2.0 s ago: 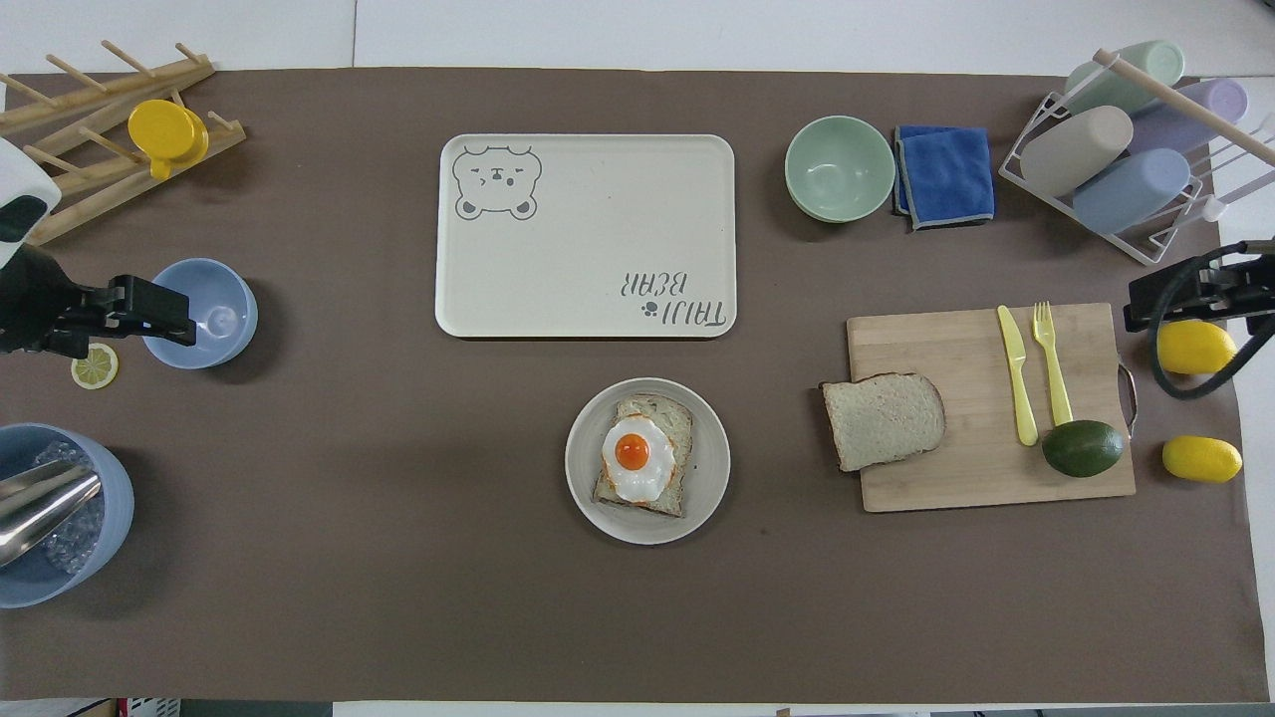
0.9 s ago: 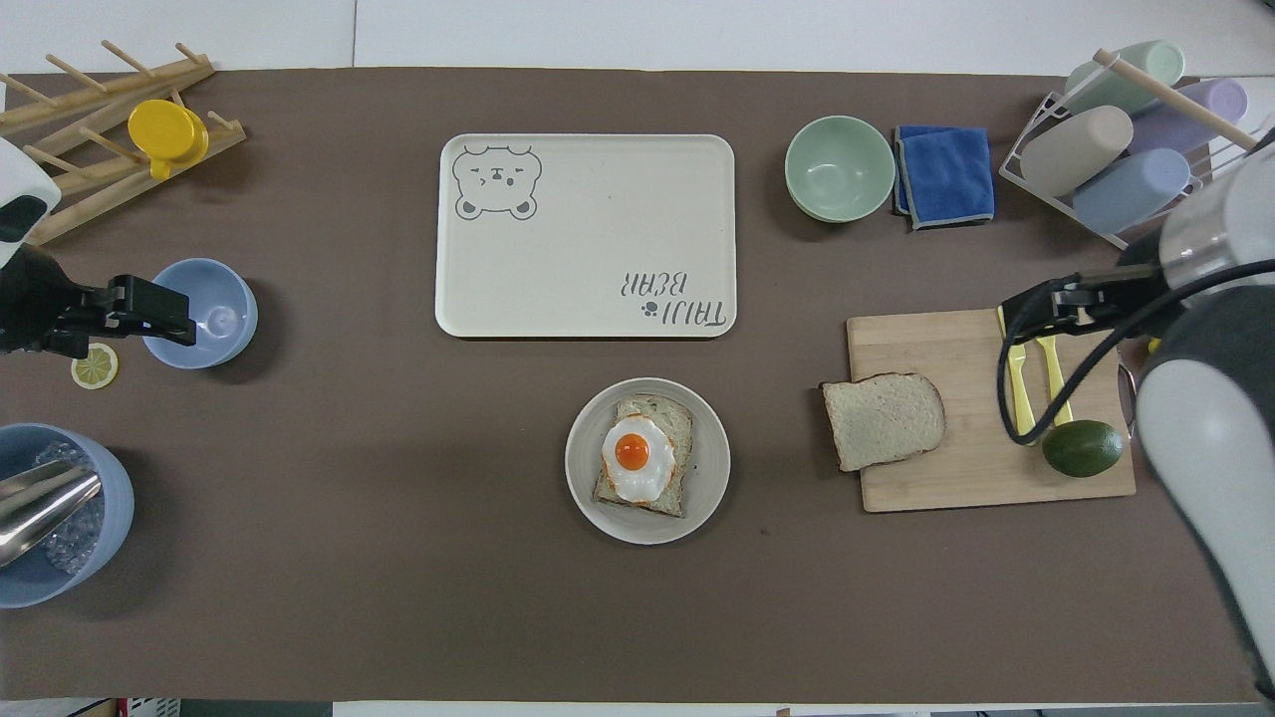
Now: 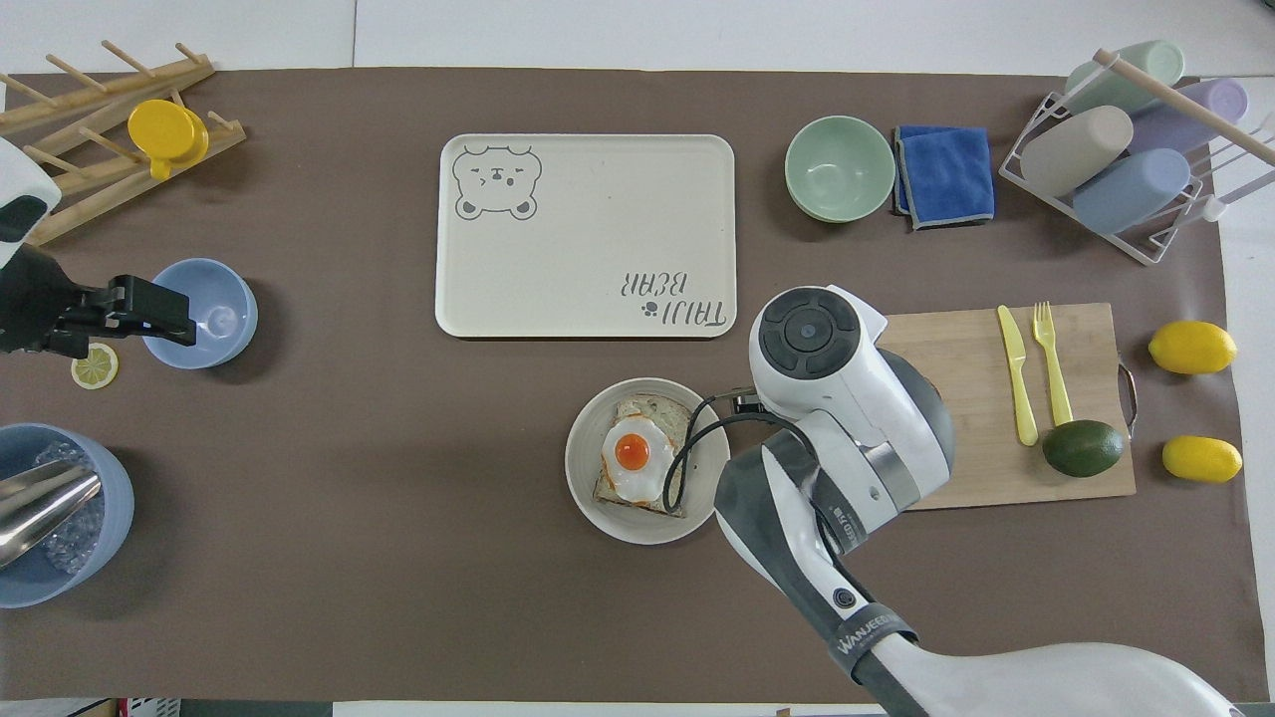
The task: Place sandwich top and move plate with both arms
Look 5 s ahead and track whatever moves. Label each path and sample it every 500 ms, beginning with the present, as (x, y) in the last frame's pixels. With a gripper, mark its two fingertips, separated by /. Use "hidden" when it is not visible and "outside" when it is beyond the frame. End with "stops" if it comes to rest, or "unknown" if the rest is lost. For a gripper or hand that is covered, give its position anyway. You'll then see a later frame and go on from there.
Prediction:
plain bread slice: hidden (883, 420) (883, 420) (850, 413) (805, 408) (649, 445) (640, 458) stops
robot's left gripper: (182, 330)/(80, 344) (182, 330)/(80, 344) (182, 330)/(80, 344) (182, 330)/(80, 344) (182, 330)/(80, 344) (182, 330)/(80, 344) (182, 330)/(80, 344) (182, 330)/(80, 344) (184, 331)/(82, 344) (222, 345)/(121, 353) (366, 395)/(273, 400)
robot's right gripper: (844, 398)/(771, 408) (881, 424)/(812, 440) (890, 426)/(842, 439) (859, 433)/(851, 435) (704, 438)/(698, 440) (636, 465)/(630, 467) (623, 476)/(599, 482) (709, 385)/(631, 394) (1004, 318)/(902, 312) (1113, 343)/(1005, 338) (1194, 319)/(1082, 319)

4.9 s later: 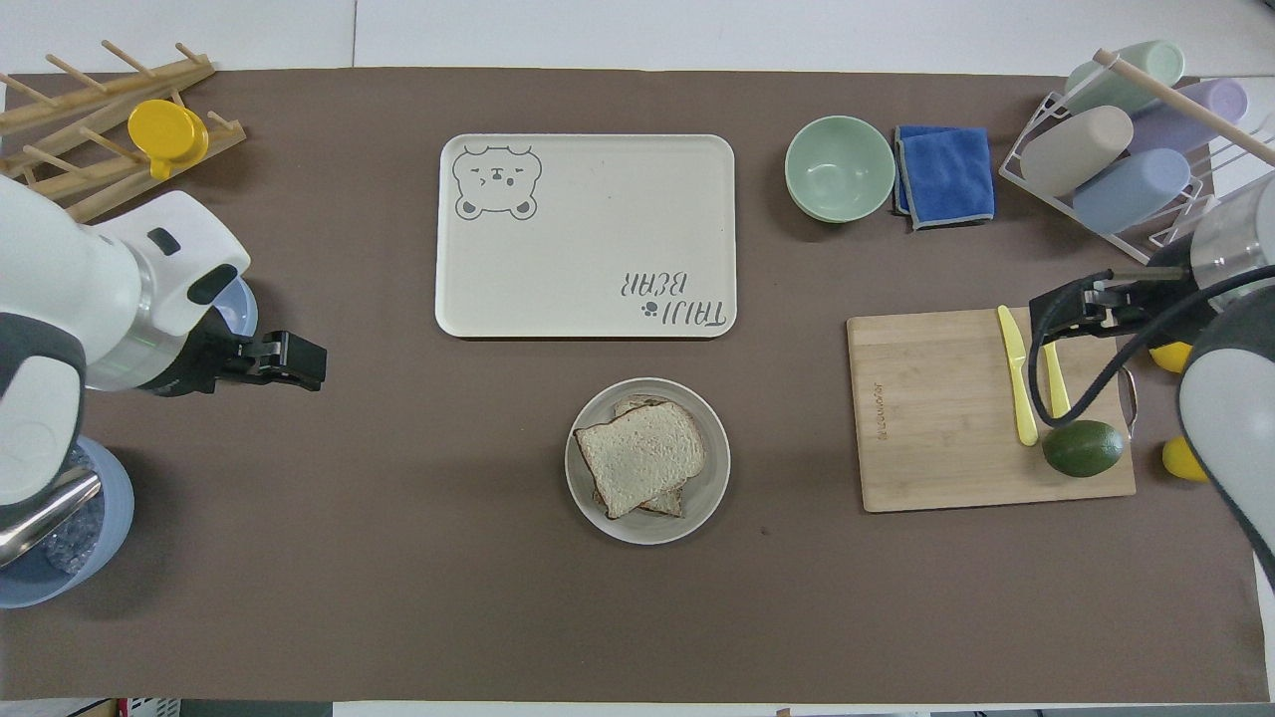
plain bread slice: (640, 458) (640, 458) (640, 458) (640, 458) (640, 458) (642, 462) (645, 468) (602, 354) (579, 242) (577, 206) (578, 211)
round white plate: (647, 460) (647, 460) (647, 460) (647, 460) (647, 460) (647, 465) (645, 472) (602, 364) (579, 254) (574, 217) (574, 223)
bread slice with fried egg: (643, 456) (643, 456) (643, 456) (643, 456) (643, 456) (643, 461) (641, 468) (598, 360) (575, 250) (572, 215) (572, 219)
robot's left gripper: (325, 381)/(228, 385) (474, 433)/(395, 445) (563, 466)/(495, 479) (581, 471)/(525, 482) (585, 480)/(547, 487) (573, 480)/(568, 481) (573, 478)/(570, 479) (514, 386)/(511, 387) (494, 261)/(491, 262) (497, 226)/(495, 227) (501, 239)/(499, 240)
robot's right gripper: (1168, 332)/(1058, 329) (1195, 322)/(1084, 326) (1199, 327)/(1089, 330) (1200, 327)/(1089, 330) (1202, 322)/(1091, 325) (1224, 324)/(1112, 324) stops

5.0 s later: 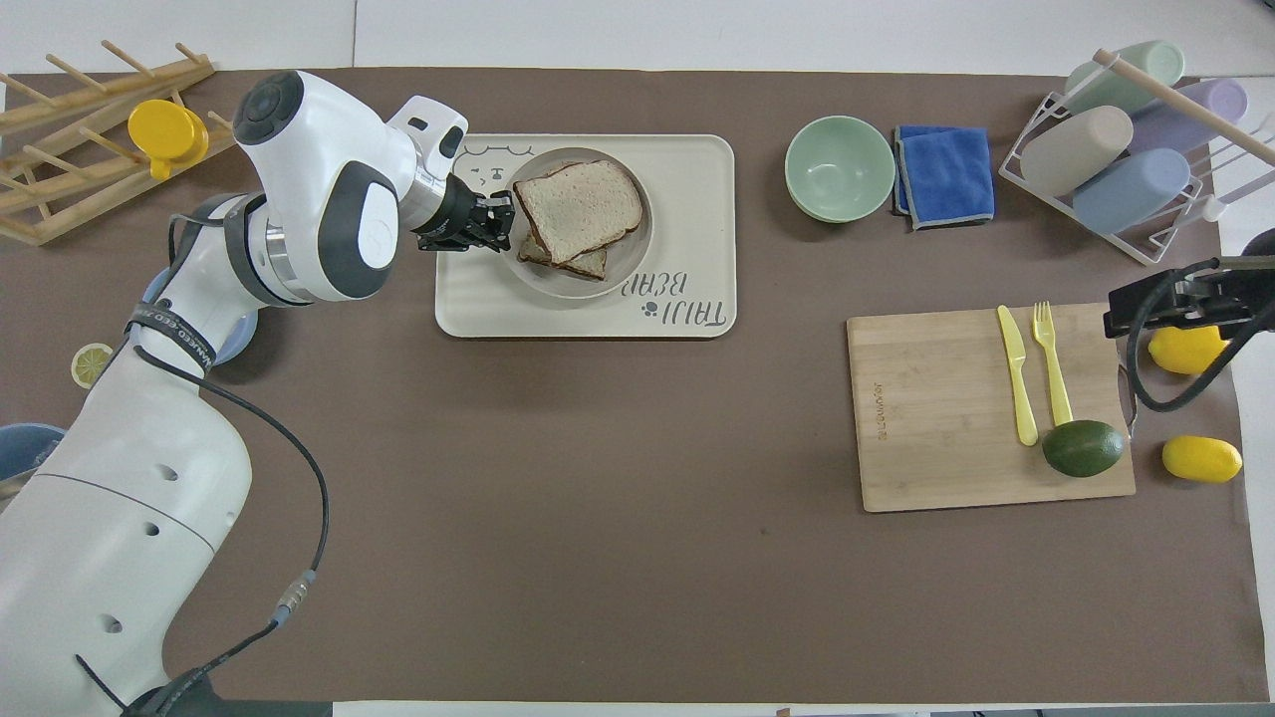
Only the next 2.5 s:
robot's left gripper: (501, 239)/(499, 240) (504, 220)/(470, 233) (335, 154)/(260, 184) (218, 240)/(119, 267) (220, 348)/(118, 371) (217, 349)/(113, 370)

